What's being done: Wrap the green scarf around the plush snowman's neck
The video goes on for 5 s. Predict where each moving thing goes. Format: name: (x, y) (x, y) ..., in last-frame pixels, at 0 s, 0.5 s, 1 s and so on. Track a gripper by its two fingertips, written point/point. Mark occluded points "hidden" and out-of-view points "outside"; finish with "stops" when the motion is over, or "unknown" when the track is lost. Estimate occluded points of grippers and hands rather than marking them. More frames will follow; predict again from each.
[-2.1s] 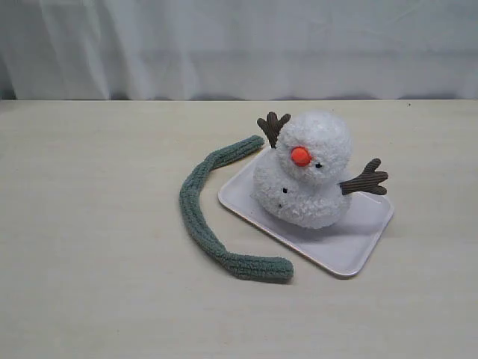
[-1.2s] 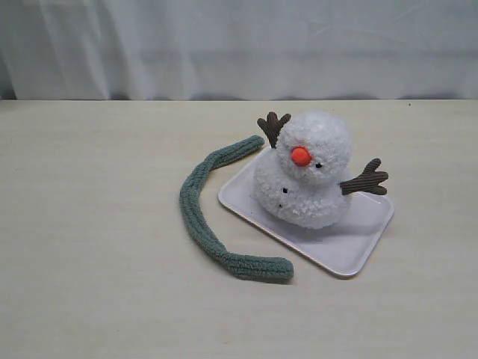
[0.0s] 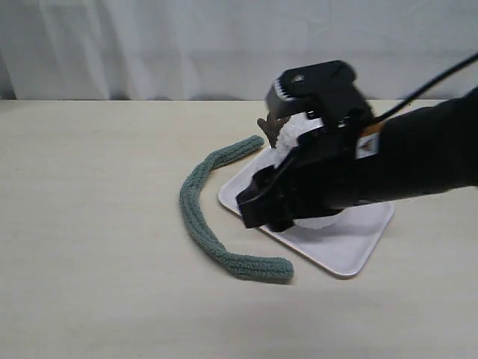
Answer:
green scarf: (223, 214) (223, 214) (223, 214) (224, 214) (224, 203) (224, 157) (289, 135) (293, 120) (296, 121) (315, 141) (315, 153)
robot's right gripper: (245, 205)/(287, 185) (161, 220)/(200, 200) (179, 217)/(213, 198) (181, 222)/(202, 210) (193, 184)/(196, 182) (236, 109)/(240, 106) (294, 99)/(298, 95) (289, 86)/(292, 82) (325, 82)/(329, 80) (344, 105)/(347, 103) (345, 128)/(349, 126)

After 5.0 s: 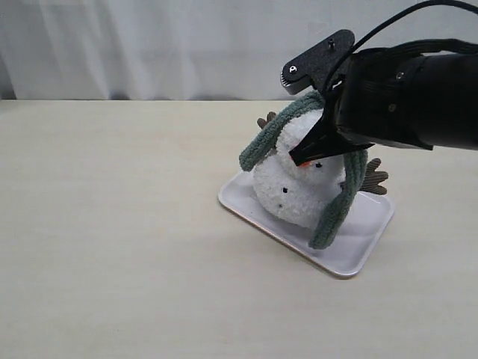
green scarf: (315, 153) (319, 153) (314, 142) (306, 123) (306, 120) (314, 138) (313, 143) (312, 147) stops
robot's right gripper: (345, 128)/(349, 126) (352, 123)/(355, 121) (316, 103)/(319, 101) (330, 67)/(333, 64) (303, 79)/(307, 77) (340, 99)/(344, 97) (326, 112)/(348, 101) (325, 124)/(352, 117) (339, 112)/(368, 104) (366, 148)/(397, 139) (329, 185)/(354, 175)

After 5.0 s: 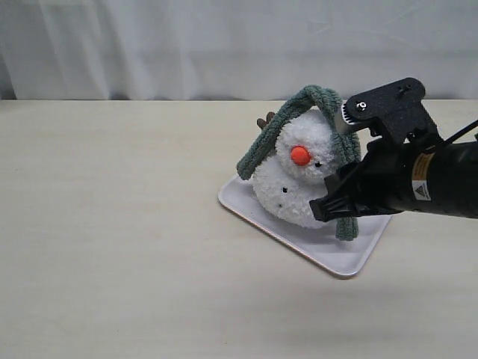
green scarf: (312, 147) (311, 148) (308, 149) (308, 150) (310, 150) (310, 150) (313, 150) (318, 158) (324, 159) stops
robot's right gripper: (329, 185)/(354, 175) (337, 191)/(377, 178) (333, 187)/(342, 184) (337, 160)/(340, 159) (358, 112)/(371, 111) (321, 112)/(343, 104) (326, 111)/(339, 105) (343, 125)/(372, 110) (341, 115)/(372, 101) (374, 123)/(378, 121) (376, 146)/(379, 146)

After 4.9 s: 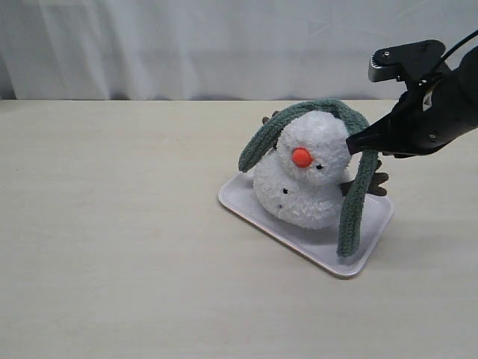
green scarf: (323, 159) (318, 161) stops
robot's right gripper: (386, 148)/(389, 147) (358, 154)/(361, 153) (366, 137)/(369, 136) (353, 146)/(356, 145) (353, 140)/(356, 139) (347, 154)/(349, 153) (346, 147)/(354, 145) (361, 116)/(388, 109) (439, 75)/(476, 66) (419, 191)/(450, 181) (447, 221)/outside

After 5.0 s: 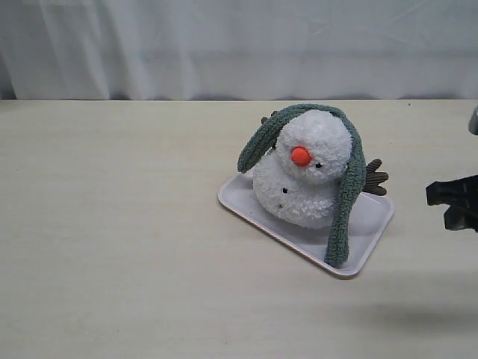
green scarf: (317, 164) (317, 164) (317, 164) (315, 163) (310, 160) (310, 160) (310, 160) (310, 160) (310, 160) (306, 165) (302, 171)
white plush snowman: (308, 172) (308, 172) (308, 172) (305, 171) (300, 168) (300, 168) (300, 168) (300, 168) (300, 168) (299, 172) (297, 176)
white rectangular tray: (308, 212) (308, 212) (308, 212) (305, 210) (300, 207) (300, 207) (300, 207) (300, 207) (300, 207) (299, 211) (298, 215)
robot's right gripper: (447, 221)/outside (391, 248)/(412, 261) (374, 228)/(392, 241) (364, 225)/(382, 235) (371, 223)/(374, 224) (366, 205)/(386, 213) (414, 245)/(442, 254) (384, 237)/(406, 253) (368, 223)/(388, 238) (360, 225)/(379, 239) (368, 231)/(373, 234)

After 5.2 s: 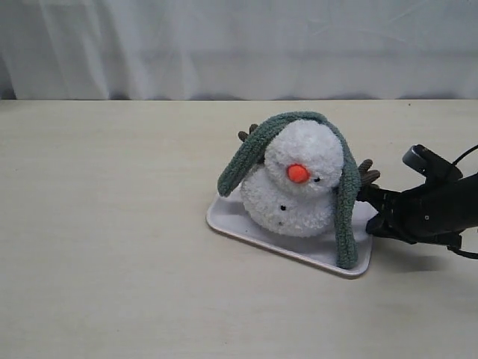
green scarf: (301, 173) (299, 171) (297, 168) (297, 168) (297, 168) (297, 168) (292, 174) (284, 175) (276, 170) (268, 165) (264, 171)
white plush snowman: (297, 178) (295, 175) (294, 173) (294, 173) (294, 173) (294, 173) (294, 178) (290, 179) (281, 173) (272, 168) (273, 175)
white rectangular tray: (297, 217) (295, 215) (294, 213) (294, 213) (294, 213) (294, 213) (293, 217) (289, 217) (283, 212) (277, 206) (271, 213)
robot's right gripper: (370, 230)/(374, 232) (369, 203)/(371, 204) (365, 194)/(376, 197) (362, 223)/(380, 227) (364, 220)/(382, 225) (362, 228)/(380, 234) (364, 224)/(374, 226) (363, 211)/(368, 213) (358, 200)/(362, 202) (349, 198)/(353, 199) (338, 208)/(350, 213)

